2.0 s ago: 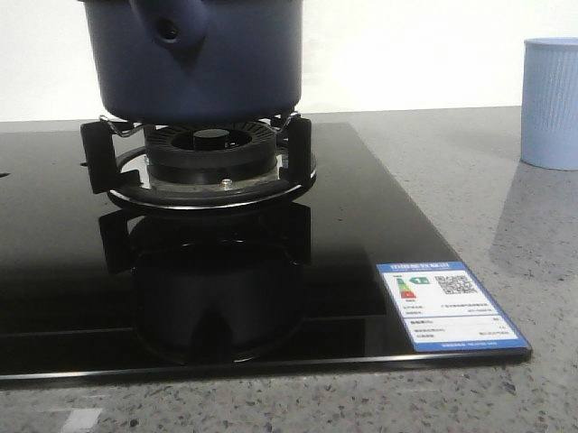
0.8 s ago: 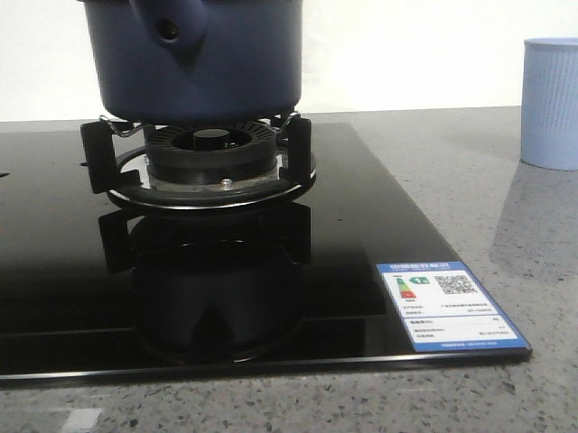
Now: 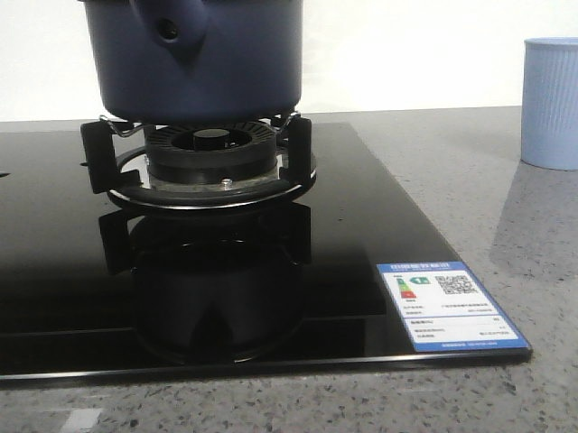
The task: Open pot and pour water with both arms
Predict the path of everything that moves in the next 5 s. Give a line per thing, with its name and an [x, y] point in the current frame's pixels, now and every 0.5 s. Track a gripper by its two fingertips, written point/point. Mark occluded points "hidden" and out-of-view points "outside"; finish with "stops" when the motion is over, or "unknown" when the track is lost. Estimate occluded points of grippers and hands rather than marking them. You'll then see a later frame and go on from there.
right gripper: outside outside outside outside outside outside outside outside outside [550, 110]/[576, 101] [515, 109]/[576, 101]

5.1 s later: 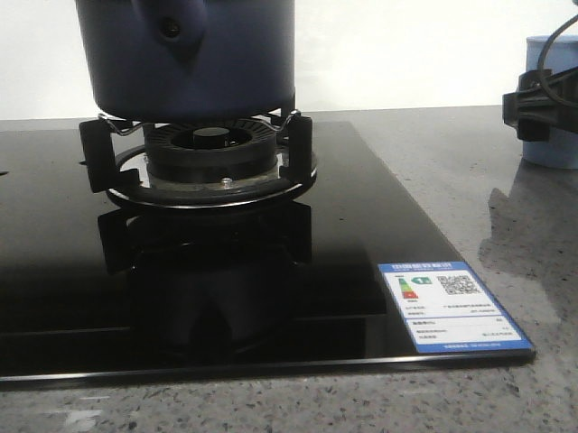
light blue ribbed cup: [555, 103] [558, 91] [539, 16] hidden hidden hidden hidden hidden hidden hidden hidden
right gripper: [506, 109]/[576, 101] [506, 89]/[576, 85] [481, 7]/[571, 0] outside outside outside outside outside outside outside outside

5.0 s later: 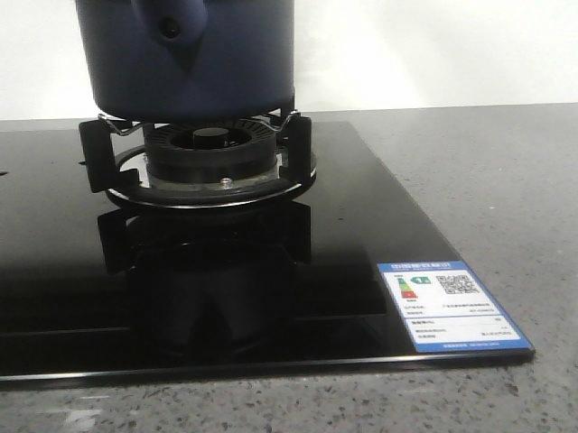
light blue ribbed cup: hidden hidden [576, 3] [572, 86] [564, 102] stops
right gripper: outside outside outside [550, 98]/[576, 92] [533, 112]/[576, 105] [534, 106]/[576, 99] outside outside outside outside outside

